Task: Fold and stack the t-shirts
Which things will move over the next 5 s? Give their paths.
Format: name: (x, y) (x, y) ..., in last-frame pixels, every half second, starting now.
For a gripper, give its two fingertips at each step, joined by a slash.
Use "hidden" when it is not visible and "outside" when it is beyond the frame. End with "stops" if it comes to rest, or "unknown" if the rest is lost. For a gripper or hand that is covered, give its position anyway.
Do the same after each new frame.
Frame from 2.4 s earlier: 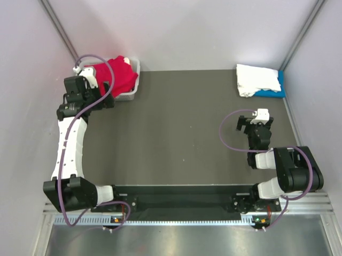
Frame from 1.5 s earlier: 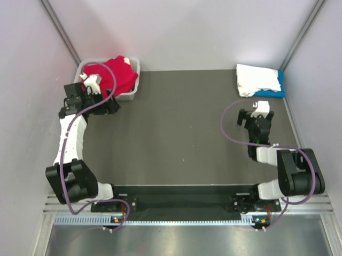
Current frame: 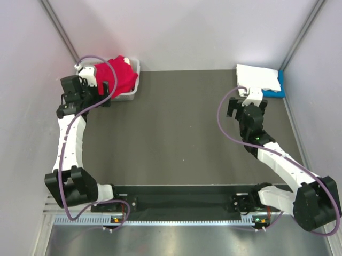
red t-shirt: (114, 81) (114, 81) (114, 81) (114, 81) (114, 81) (118, 85) (130, 99) (143, 112) (154, 121) (160, 127) (162, 129)
robot's left gripper: (91, 97)/(110, 97) (88, 91)/(108, 90) (93, 91)/(110, 90) (89, 82)/(105, 78) (90, 88)/(102, 85) (101, 88)/(101, 88) (119, 72)/(119, 72) (149, 101)/(149, 101) (158, 113)/(161, 115) (138, 106)/(154, 115) (103, 107)/(121, 109)
robot's right gripper: (233, 103)/(253, 105) (239, 103)/(260, 107) (241, 105)/(262, 109) (244, 103)/(266, 108) (244, 104)/(266, 108) (243, 104)/(262, 107) (239, 106)/(260, 109) (238, 106)/(259, 109) (237, 106)/(258, 109) (237, 101)/(258, 104) (230, 91)/(252, 94)

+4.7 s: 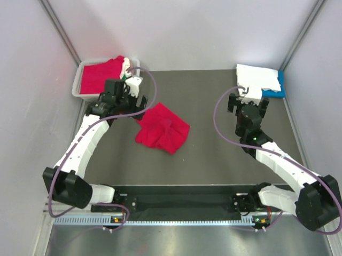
red t-shirt: (162, 129) (162, 129) (162, 129) (162, 129) (162, 129) (162, 129) (184, 124) (206, 118) (217, 117) stops
robot's left gripper: (128, 105)/(144, 112) (100, 112)/(117, 112) (106, 115)/(122, 114) (115, 117)/(130, 117) stops
robot's right gripper: (236, 98)/(258, 101) (219, 97)/(241, 97) (189, 115)/(208, 108) (165, 123)/(182, 113) (161, 132)/(177, 122) (165, 134)/(167, 132) (168, 129)/(168, 129) (218, 90)/(218, 90) (203, 125)/(221, 123) (201, 102)/(220, 101) (206, 122)/(223, 121)

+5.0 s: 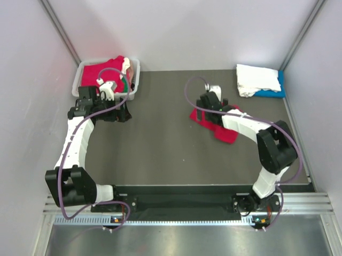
red t-shirt: (218, 118) (218, 119) (192, 114) (156, 107) (157, 108) (162, 102) (151, 104) (150, 122) (146, 134) (181, 126) (194, 147)
robot's left gripper: (116, 115)/(131, 117) (116, 114)/(132, 116) (116, 114)/(131, 115) (117, 119)/(132, 119) (117, 118)/(132, 117) (104, 115)/(118, 110) (104, 112)/(116, 105) (106, 114)/(117, 107) (107, 114)/(118, 107) (107, 114)/(118, 107) (105, 111)/(116, 104)
robot's right gripper: (202, 116)/(220, 115) (220, 124)/(221, 124) (203, 112)/(203, 112) (136, 99)/(136, 99) (158, 86)/(158, 86) (150, 75)/(150, 75) (149, 67)/(149, 67) (125, 88)/(125, 87) (122, 96)/(122, 96) (200, 92)/(200, 92) (198, 122)/(216, 119)

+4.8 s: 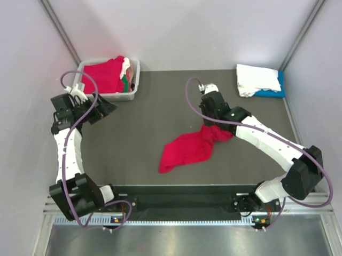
red t-shirt: (194, 147) (194, 148) (194, 148) (197, 155) (201, 162) (202, 165) (201, 162) (195, 143) (193, 127) (196, 123) (184, 116)
robot's left gripper: (106, 113)/(117, 106) (105, 111)/(117, 104) (130, 119)/(145, 120) (136, 128)/(151, 131) (133, 122)/(148, 123) (134, 121)/(149, 122) (133, 119)/(148, 121) (132, 121)/(147, 123) (130, 121)/(146, 123) (122, 119)/(138, 117) (120, 125)/(135, 121)
robot's right gripper: (205, 118)/(207, 118) (200, 121)/(220, 119) (213, 128)/(224, 128) (218, 143)/(219, 143) (209, 148)/(229, 148) (207, 139)/(223, 138) (213, 157)/(224, 156) (214, 142)/(214, 142) (213, 84)/(213, 84) (217, 100)/(218, 99) (169, 78)/(169, 77)

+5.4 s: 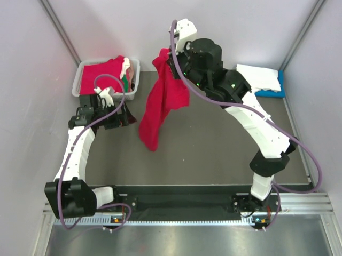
red t-shirt: (164, 96) (162, 96) (159, 97) (159, 96) (158, 105) (156, 113) (148, 108) (171, 134) (183, 147) (183, 149) (182, 152)
robot's left gripper: (122, 123)/(136, 120) (121, 122)/(135, 119) (119, 121)/(133, 117) (118, 121)/(132, 116) (105, 120)/(117, 112) (93, 127)/(103, 116) (98, 131)/(108, 122) (99, 126)/(108, 116) (102, 122)/(111, 113) (109, 114)/(120, 106) (112, 114)/(124, 110)
robot's right gripper: (167, 60)/(168, 60) (157, 60)/(157, 60) (126, 87)/(126, 87) (171, 55)/(172, 55) (232, 55)/(232, 55) (159, 74)/(159, 74) (128, 90)/(129, 90) (188, 109)/(188, 109) (219, 127)/(219, 127) (217, 128)/(217, 128) (203, 151)/(224, 149)

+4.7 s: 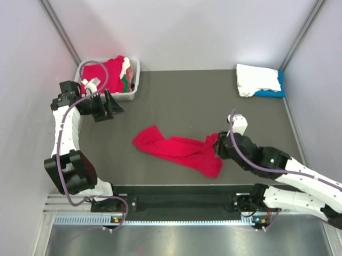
red t-shirt: (182, 151) (183, 154) (185, 154) (185, 154) (185, 154) (185, 154) (185, 154) (185, 154) (185, 154) (183, 151) (170, 143)
robot's left gripper: (114, 117)/(125, 111) (113, 114)/(125, 110) (124, 128)/(136, 126) (123, 143)/(137, 143) (131, 140)/(146, 144) (136, 140)/(150, 145) (140, 128)/(154, 133) (141, 132)/(154, 136) (147, 136)/(149, 136) (147, 130)/(147, 130) (121, 104)/(121, 104)
robot's right gripper: (214, 144)/(220, 144) (199, 149)/(220, 146) (199, 137)/(219, 135) (195, 147)/(214, 144) (193, 145)/(212, 142) (195, 140)/(214, 138) (196, 140)/(216, 138) (198, 139)/(217, 138) (199, 139)/(219, 139) (198, 140)/(217, 139) (196, 138)/(215, 137)

